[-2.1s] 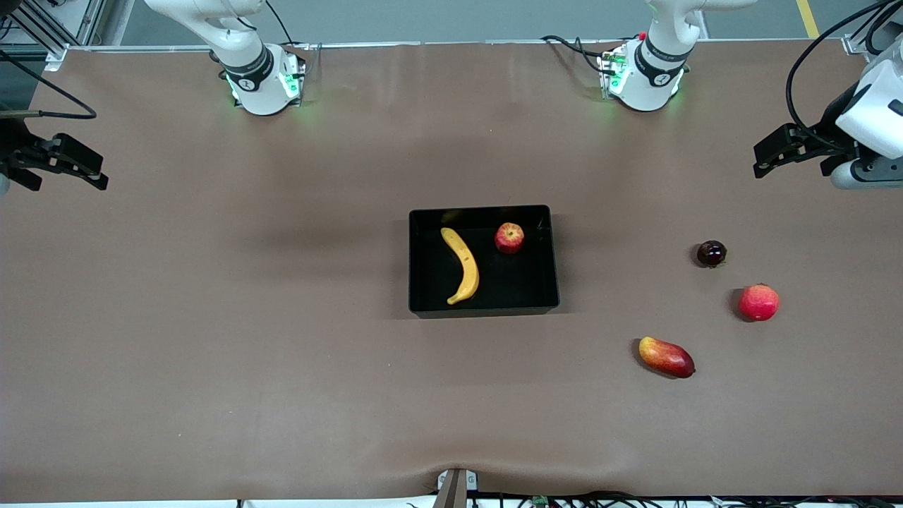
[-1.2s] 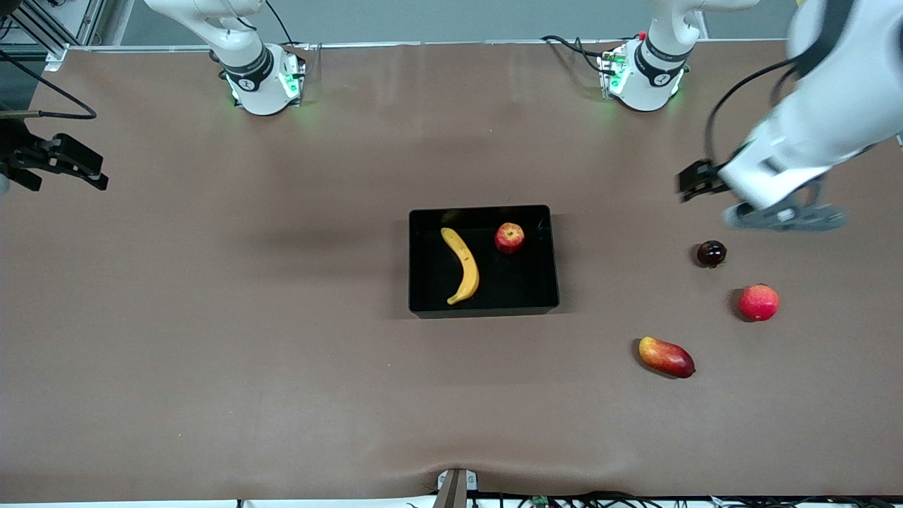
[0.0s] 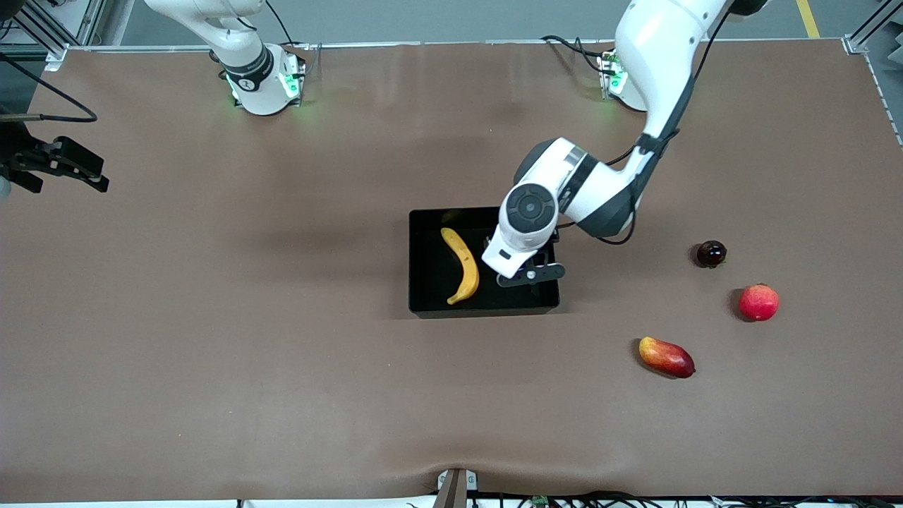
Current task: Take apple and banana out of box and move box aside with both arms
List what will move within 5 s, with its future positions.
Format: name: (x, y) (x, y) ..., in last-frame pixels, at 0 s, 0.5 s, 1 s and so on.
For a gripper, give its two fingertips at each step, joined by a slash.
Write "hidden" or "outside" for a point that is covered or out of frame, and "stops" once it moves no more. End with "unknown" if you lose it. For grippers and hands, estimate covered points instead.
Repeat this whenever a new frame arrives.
red-yellow apple: hidden hidden hidden hidden (582, 261) (639, 274) (660, 279) hidden hidden (666, 281) (666, 281)
robot's left gripper: (499, 248)/(538, 242) (492, 244)/(528, 238) (496, 242)/(523, 238) (498, 252)/(528, 246) (574, 263)/(607, 257) (635, 279)/(665, 272) (654, 285)/(682, 278) (650, 292)/(685, 283) (627, 279)/(670, 272) (537, 260)/(579, 252) (461, 270)/(499, 262)

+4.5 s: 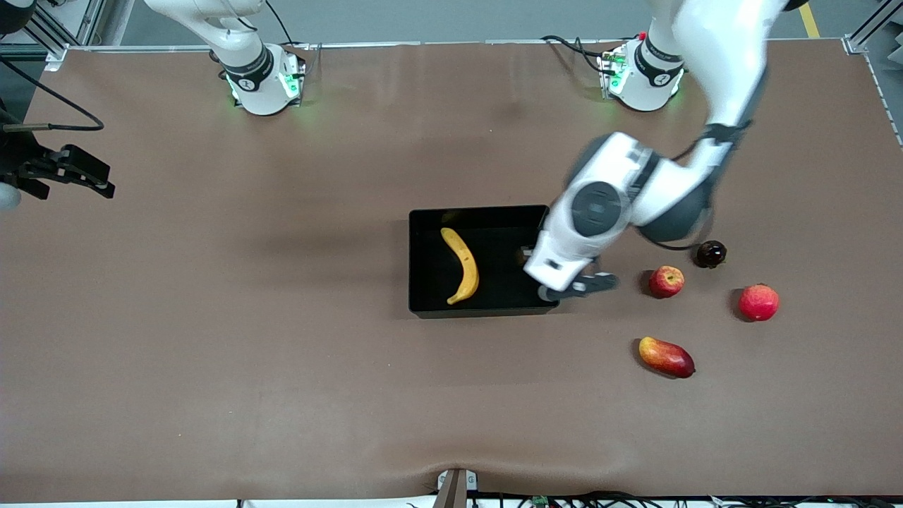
yellow banana: (463, 265) (463, 265) (462, 265) (460, 267) (463, 267) (495, 269) (576, 295) (660, 319) (723, 340) (736, 354) (731, 357)
black rectangular box: (483, 261) (483, 261) (483, 261) (483, 261) (483, 261) (483, 261) (483, 261) (483, 261) (483, 261) (477, 266) (446, 277)
robot's left gripper: (534, 260)/(576, 251) (460, 270)/(498, 262) (447, 272)/(483, 265) (452, 272)/(471, 269) (462, 274)/(476, 272) (490, 272)/(507, 269) (580, 303)/(597, 297) (672, 323)/(688, 317) (722, 347)/(738, 343) (732, 364)/(747, 361) (723, 364)/(737, 361)
robot's right gripper: (50, 194)/(110, 193) (51, 194)/(111, 193) (72, 213)/(129, 211) (84, 236)/(137, 236) (122, 238)/(168, 236) (184, 231)/(228, 234) (267, 246)/(309, 250) (334, 259)/(374, 260) (382, 261)/(416, 262) (403, 271)/(409, 271) (386, 278)/(388, 278)

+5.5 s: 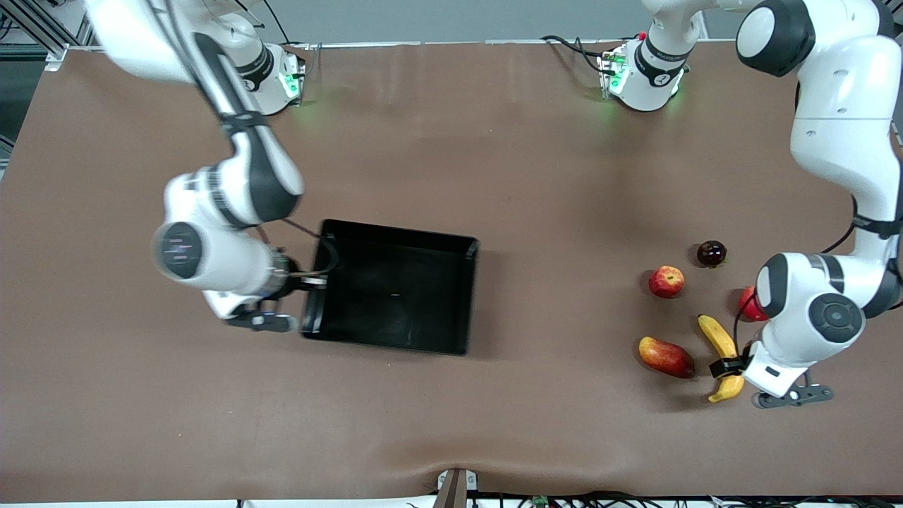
black rectangular box: (391, 286) (277, 286) (209, 288) (200, 289) stops
robot's left gripper: (721, 376)/(760, 370) (765, 362)/(815, 354) (788, 316)/(846, 306) (775, 254)/(837, 245) (773, 207)/(838, 200) (777, 180)/(840, 172) (768, 179)/(831, 172) (763, 179)/(826, 172) (751, 178)/(814, 173) (761, 180)/(824, 174) (765, 179)/(828, 173)
robot's right gripper: (313, 286)/(316, 286) (202, 290)/(204, 290) (136, 294)/(138, 294) (132, 294)/(134, 294) (110, 304)/(127, 303) (55, 333)/(100, 325) (98, 315)/(146, 313) (95, 250)/(149, 251) (41, 175)/(102, 175) (63, 188)/(122, 189) (66, 187)/(127, 185)

